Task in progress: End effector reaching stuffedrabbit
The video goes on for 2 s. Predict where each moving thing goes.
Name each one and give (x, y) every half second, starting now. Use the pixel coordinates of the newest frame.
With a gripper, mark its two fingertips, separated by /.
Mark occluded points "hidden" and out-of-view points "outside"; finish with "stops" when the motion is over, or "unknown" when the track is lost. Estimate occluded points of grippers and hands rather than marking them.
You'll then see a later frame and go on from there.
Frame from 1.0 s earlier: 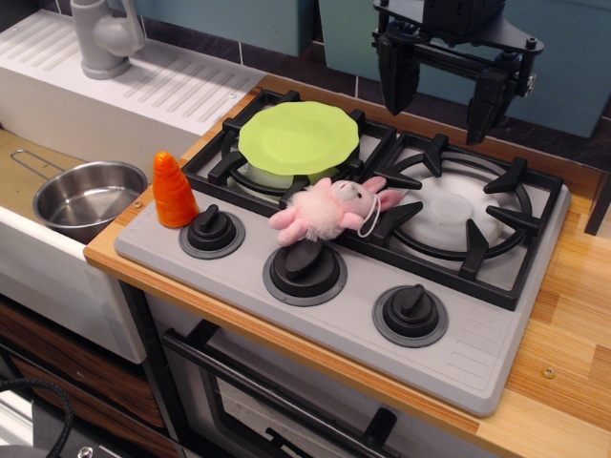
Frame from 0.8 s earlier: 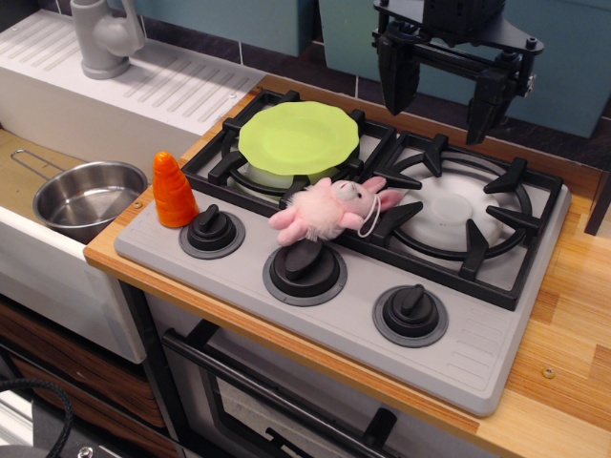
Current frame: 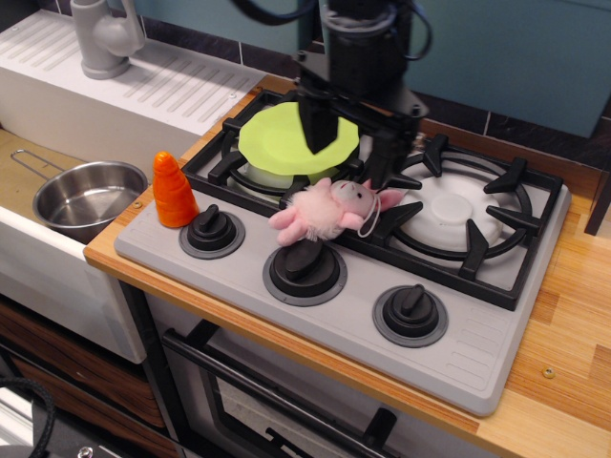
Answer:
pink stuffed rabbit: (330, 209) (331, 209) (359, 212) (364, 209) (368, 205)
black robot gripper: (315, 154)/(376, 189) (294, 192)/(354, 224) (316, 218)/(382, 258) (324, 215)/(390, 252) (333, 213)/(399, 246)

